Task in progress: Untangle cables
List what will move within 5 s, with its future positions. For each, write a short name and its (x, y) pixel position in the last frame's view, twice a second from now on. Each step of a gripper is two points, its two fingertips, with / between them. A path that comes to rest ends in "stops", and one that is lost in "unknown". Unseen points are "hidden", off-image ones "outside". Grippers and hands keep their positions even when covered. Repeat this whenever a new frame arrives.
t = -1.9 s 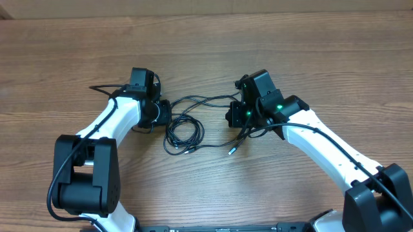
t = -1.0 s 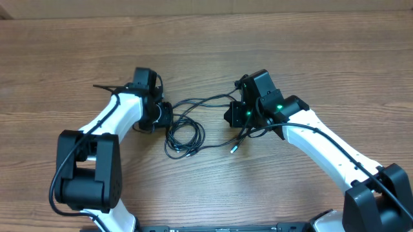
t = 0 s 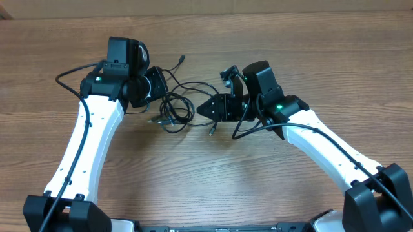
tangled black cables: (181, 106) (192, 107) (201, 112) (203, 115) (203, 115) (205, 132) (210, 129) stops
robot's left gripper: (164, 88)/(164, 88) (176, 88)/(176, 88) (188, 89)/(188, 89) (189, 86)/(190, 85) (172, 96)/(182, 87) (171, 108)/(184, 101) (188, 120)/(198, 117) (191, 138)/(200, 137) (181, 114)/(210, 109) stops
robot's right gripper: (199, 111)/(208, 111) (197, 116)/(205, 112) (197, 114)/(205, 108) (197, 115)/(197, 115) (199, 115)/(199, 115) (193, 130)/(210, 124) (225, 116)/(234, 117) (218, 118)/(245, 123) stops

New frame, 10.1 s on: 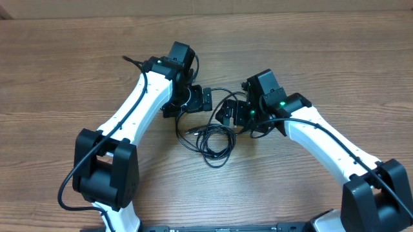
robot's left gripper: (181, 114)/(210, 109) (181, 114)/(210, 109) (181, 114)/(210, 108) (195, 126)/(195, 126) (189, 134)/(193, 134) (180, 120)/(209, 116) (179, 133)/(206, 128) (184, 147)/(208, 142) (187, 147)/(207, 143) (189, 145)/(205, 142) (190, 144)/(204, 141)
robot's right gripper: (218, 118)/(245, 123) (217, 114)/(243, 119) (218, 110)/(239, 113) (231, 113)/(232, 113) (227, 117)/(245, 120) (223, 118)/(250, 123) stops

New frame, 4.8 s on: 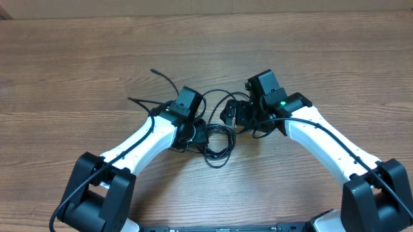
tangled black cables: (210, 129) (210, 129) (210, 129) (212, 127) (211, 125) (208, 124) (215, 126) (219, 128) (219, 130) (219, 129) (213, 128)
robot's left gripper: (191, 142)/(206, 138) (190, 137)/(205, 134) (185, 153)/(205, 150) (190, 148)/(209, 143) (203, 140)/(203, 140) (192, 120)/(193, 120) (209, 116)/(209, 116) (215, 118)/(215, 118) (220, 113)/(220, 113) (212, 109)/(212, 109) (184, 111)/(184, 111)
robot's right gripper: (223, 118)/(250, 123) (223, 118)/(250, 123) (223, 118)/(250, 123) (223, 118)/(250, 122) (223, 118)/(250, 123) (222, 114)/(237, 117) (224, 115)/(234, 117) (228, 125)/(240, 128) (217, 139)/(230, 141) (238, 135)/(239, 136) (264, 135)/(264, 135)

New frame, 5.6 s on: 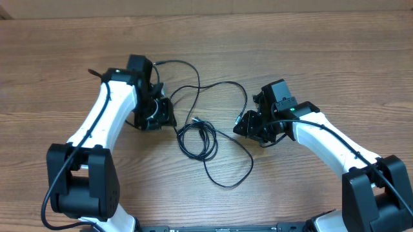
tangled black cables: (205, 127) (207, 128) (212, 129) (217, 124) (223, 119) (223, 116) (224, 115) (225, 119) (228, 123) stops
robot's left gripper: (162, 128)/(176, 124) (183, 146)/(190, 144) (195, 139)/(196, 139) (204, 124)/(204, 124) (202, 107)/(202, 107) (179, 111)/(179, 111) (156, 124)/(164, 122) (172, 129)/(196, 121) (186, 114)/(197, 112) (193, 116)/(213, 115) (199, 118)/(210, 118)
robot's right gripper: (236, 131)/(244, 134) (235, 133)/(243, 136) (225, 142)/(233, 145) (230, 141)/(230, 141) (252, 135)/(252, 135) (261, 123)/(261, 123) (261, 112)/(261, 112) (255, 108)/(255, 108) (253, 122)/(254, 122) (263, 116)/(276, 119) (263, 121)/(275, 125)

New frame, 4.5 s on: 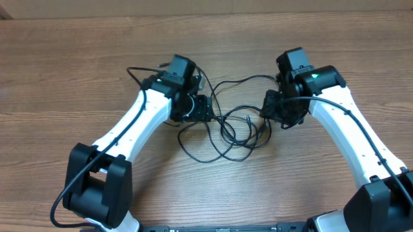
tangled black cables: (228, 123) (228, 123) (228, 123) (228, 123) (229, 123) (226, 115) (224, 114) (223, 115) (221, 117) (218, 114) (214, 111)
robot's left gripper: (193, 116)/(213, 115) (199, 118)/(210, 118) (207, 112)/(220, 112) (213, 110)/(217, 110) (228, 105)/(228, 105) (227, 75)/(227, 75) (227, 71)/(227, 71) (212, 77)/(212, 77) (195, 81)/(195, 81) (208, 67)/(208, 67) (218, 58)/(218, 58)
robot's right gripper: (263, 116)/(276, 119) (263, 121)/(275, 125) (262, 121)/(274, 124) (262, 120)/(274, 123) (257, 124)/(268, 128) (251, 123)/(261, 127) (246, 122)/(255, 126) (246, 122)/(255, 126) (247, 129)/(256, 134) (228, 119)/(236, 123) (227, 120)/(236, 122)

